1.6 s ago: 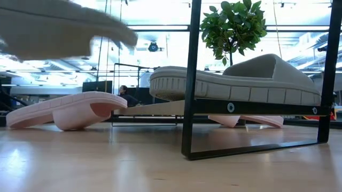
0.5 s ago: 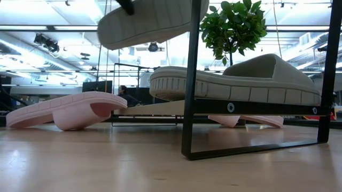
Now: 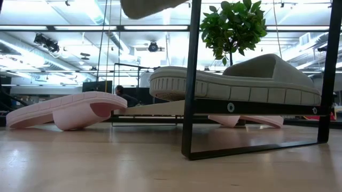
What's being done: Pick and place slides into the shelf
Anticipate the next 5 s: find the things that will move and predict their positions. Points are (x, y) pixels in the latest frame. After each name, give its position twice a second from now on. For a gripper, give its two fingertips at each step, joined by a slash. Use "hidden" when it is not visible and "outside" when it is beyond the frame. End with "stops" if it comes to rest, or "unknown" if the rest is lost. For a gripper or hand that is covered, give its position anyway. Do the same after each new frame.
grey slide sandal: (156, 4) (149, 2) (146, 1) (152, 2) (160, 3) (160, 4) (160, 4) (160, 4) (161, 4) (164, 5) (168, 6)

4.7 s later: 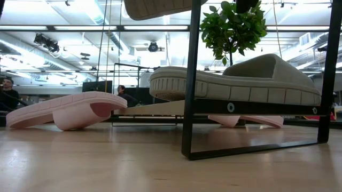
grey slide sandal: (165, 5) (170, 7) (175, 9) (182, 13) (196, 26) (210, 39) (216, 42) (209, 33) (210, 43) (209, 50) (205, 57)
robot's right gripper: outside outside outside outside outside (252, 15)/(253, 18) (253, 18)/(253, 21) (244, 16)/(244, 19) (250, 27)/(250, 30) (251, 39)/(251, 42) (246, 42)/(246, 45)

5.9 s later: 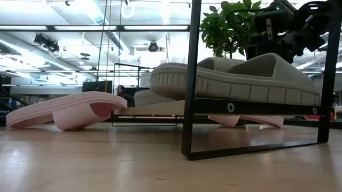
grey slide sandal: (202, 83) (204, 86) (205, 87) (205, 87) (206, 86) (207, 86) (208, 86) (209, 88) stops
grey slide sandal: (238, 82) (238, 82) (238, 82) (240, 82) (243, 81) (245, 80) stops
black-framed shoe shelf: (222, 96) (222, 96) (222, 96) (223, 96) (226, 96) (228, 96) stops
robot's right gripper: (249, 72)/(249, 74) (253, 79)/(253, 81) (253, 79)/(254, 82) (256, 77)/(255, 80) (256, 77)/(255, 80) (260, 73)/(259, 77) (261, 73)/(260, 82) (262, 79)/(261, 91) (263, 82)/(261, 94) (269, 84)/(266, 96) (273, 75)/(271, 88)

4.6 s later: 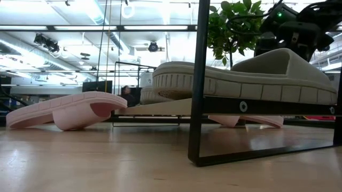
robot's left gripper: outside outside outside/(149, 1) (146, 14)/(148, 14) (135, 19)/(137, 19) (138, 38)/(140, 39) (133, 61)/(133, 62) (132, 52)/(131, 51) (132, 51)/(131, 49) (120, 50)/(117, 46) (108, 54)/(100, 45)
robot's right gripper: (269, 83)/(267, 95) (275, 73)/(272, 86) (287, 60)/(284, 73) (297, 48)/(288, 55) (296, 64)/(288, 64) (292, 65)/(284, 65) (272, 60)/(271, 63) (263, 66)/(264, 69) (265, 66)/(265, 69) stops

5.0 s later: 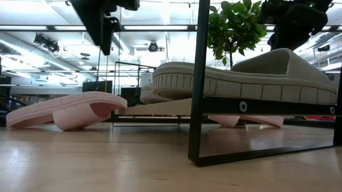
pink slide sandal: (68, 111) (68, 111) (68, 111) (68, 111) (68, 112) (79, 95) (98, 68) (117, 40) (152, 20) (179, 12) (189, 10)
robot's left gripper: (108, 54)/(100, 45) (105, 71)/(99, 70) (106, 79)/(101, 78) (101, 92)/(92, 100) (97, 98)/(95, 113) (88, 99)/(87, 102) (71, 58)/(73, 59) (110, 10)/(114, 9) outside outside outside
robot's right gripper: (267, 67)/(265, 69) (267, 67)/(265, 68) (267, 66)/(265, 68) (266, 66)/(264, 68) (266, 65)/(264, 68) (265, 66)/(264, 68) (265, 66)/(264, 67) (265, 66)/(264, 67) (268, 67)/(266, 68) (271, 56)/(270, 58) outside/(260, 3)

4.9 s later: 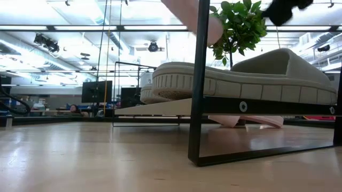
pink slide sandal: (189, 11) (189, 7) (189, 4) (189, 1) (189, 2) (188, 2) (182, 5) (185, 4) (188, 2) (188, 2) (197, 1)
robot's right gripper: (264, 18)/(260, 22) outside outside (233, 5)/(231, 21) outside/(211, 10) outside/(206, 14) outside/(195, 16) (195, 7)/(195, 26) outside/(194, 16) (194, 5)/(194, 10) (197, 4)/(197, 9)

